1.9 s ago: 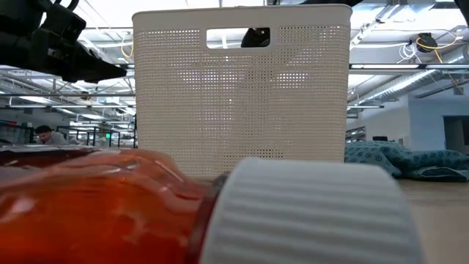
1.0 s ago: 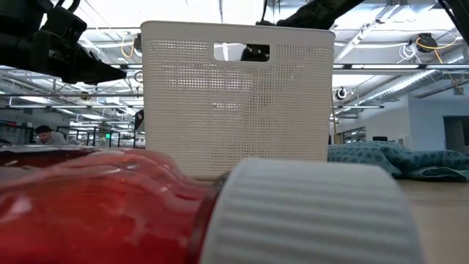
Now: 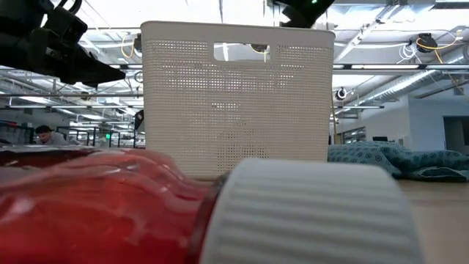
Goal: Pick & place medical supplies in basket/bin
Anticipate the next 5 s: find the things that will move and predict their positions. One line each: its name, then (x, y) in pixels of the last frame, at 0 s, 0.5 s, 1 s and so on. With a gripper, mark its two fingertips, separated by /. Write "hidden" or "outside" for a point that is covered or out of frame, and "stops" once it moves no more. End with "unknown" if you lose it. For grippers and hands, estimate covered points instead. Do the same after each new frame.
white perforated plastic basket: (237, 100) (237, 100) (225, 100) stops
robot's left gripper: (125, 75)/(123, 74) (125, 76)/(123, 75) (125, 74)/(123, 73) (125, 75)/(123, 74) (124, 78)/(122, 77) (124, 78)/(122, 77) (123, 83)/(121, 82) (105, 62)/(100, 59) (75, 29)/(75, 29) outside (76, 8)/outside
robot's right gripper: (277, 47)/(279, 47) (325, 72)/(325, 72) (323, 87)/(323, 87) (330, 77)/(330, 77) outside (364, 18)/(364, 18) (378, 29)/(378, 29) (376, 38)/(376, 38) (376, 35)/(376, 35) stops

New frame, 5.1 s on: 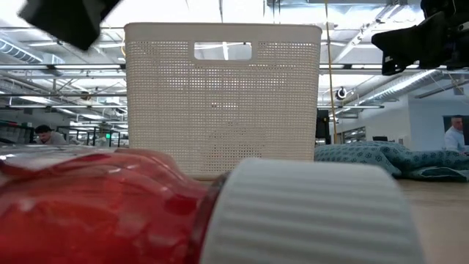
red bottle with white cap: (187, 211) (187, 211) (174, 177) (125, 40) hidden hidden (111, 14) hidden (226, 71) (228, 89) hidden
robot's left gripper: (95, 36)/outside (112, 168)/outside (141, 220)/outside (109, 44)/outside outside outside (114, 16)/(111, 8) outside (224, 76)/(224, 74) (214, 93)/(214, 91) (202, 121)/(202, 117)
robot's right gripper: (376, 33)/(376, 33) (375, 35)/(375, 35) (375, 36)/(375, 36) (375, 37)/(375, 37) (375, 40)/(375, 40) (376, 46)/(376, 46) (376, 46)/(376, 46) (377, 27)/(377, 27) (376, 32)/(376, 32) (376, 41)/(376, 41) (376, 39)/(376, 39)

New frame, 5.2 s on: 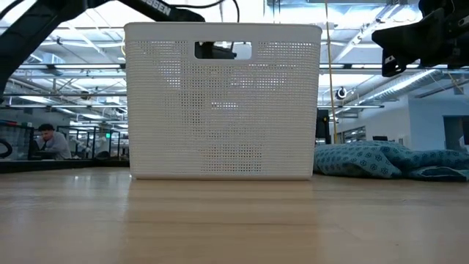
robot's left gripper: (191, 131)/(191, 128) (183, 146)/(184, 142) (179, 157)/(180, 153) (178, 139)/(177, 132) (184, 98)/(177, 94) outside (155, 18)/(155, 18) (116, 17)/(116, 17) (107, 43)/(107, 43) (104, 57)/(104, 57) (111, 74)/(109, 73)
robot's right gripper: (376, 39)/(376, 39) (376, 39)/(376, 39) (376, 41)/(376, 41) (376, 43)/(376, 43) (376, 44)/(376, 44) (376, 44)/(376, 44) (376, 44)/(376, 44) (376, 36)/(376, 36) (376, 33)/(376, 33) (372, 44)/(372, 44) (371, 47)/(371, 47)

